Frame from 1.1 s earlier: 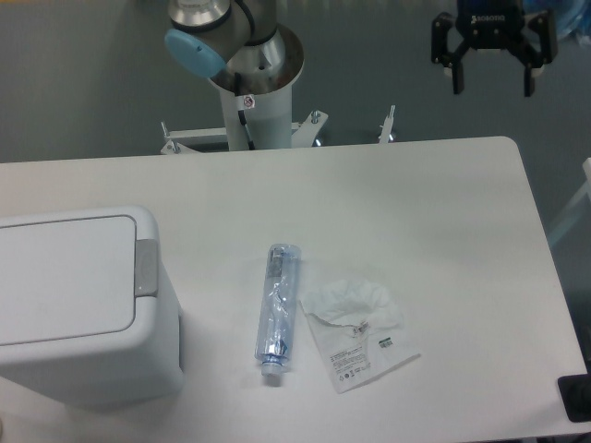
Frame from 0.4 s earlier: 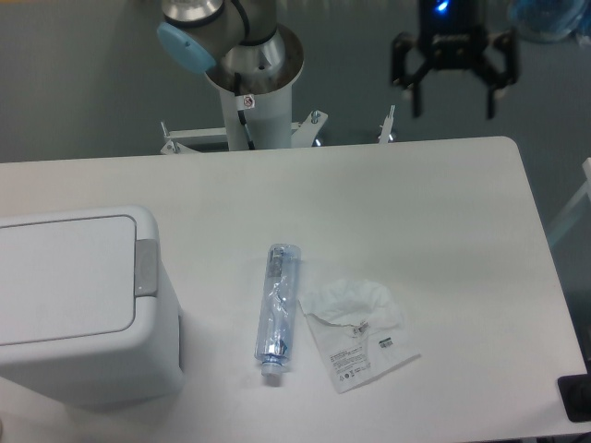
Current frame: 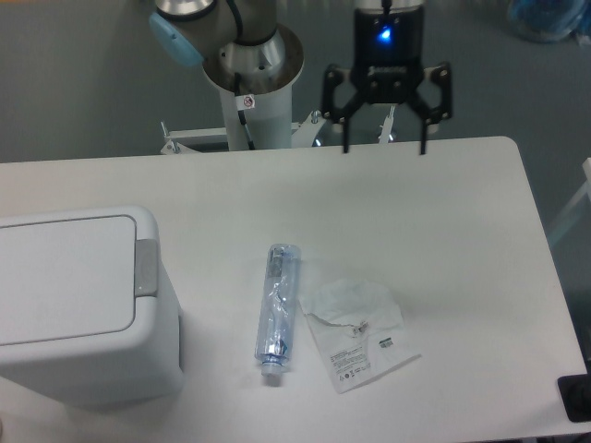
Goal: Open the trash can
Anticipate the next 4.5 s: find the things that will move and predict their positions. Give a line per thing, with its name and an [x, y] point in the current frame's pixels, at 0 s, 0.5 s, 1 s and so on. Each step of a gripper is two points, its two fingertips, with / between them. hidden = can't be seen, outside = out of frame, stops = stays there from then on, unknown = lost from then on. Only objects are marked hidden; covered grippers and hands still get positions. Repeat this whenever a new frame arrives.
gripper: [428, 149]/[357, 148] [337, 197]/[264, 195] [259, 252]/[184, 244] [235, 266]/[161, 255] [224, 274]/[153, 263] [226, 279]/[154, 268] [226, 279]/[155, 269] [227, 281]/[156, 271] [227, 283]/[156, 272] [243, 269]/[167, 259]

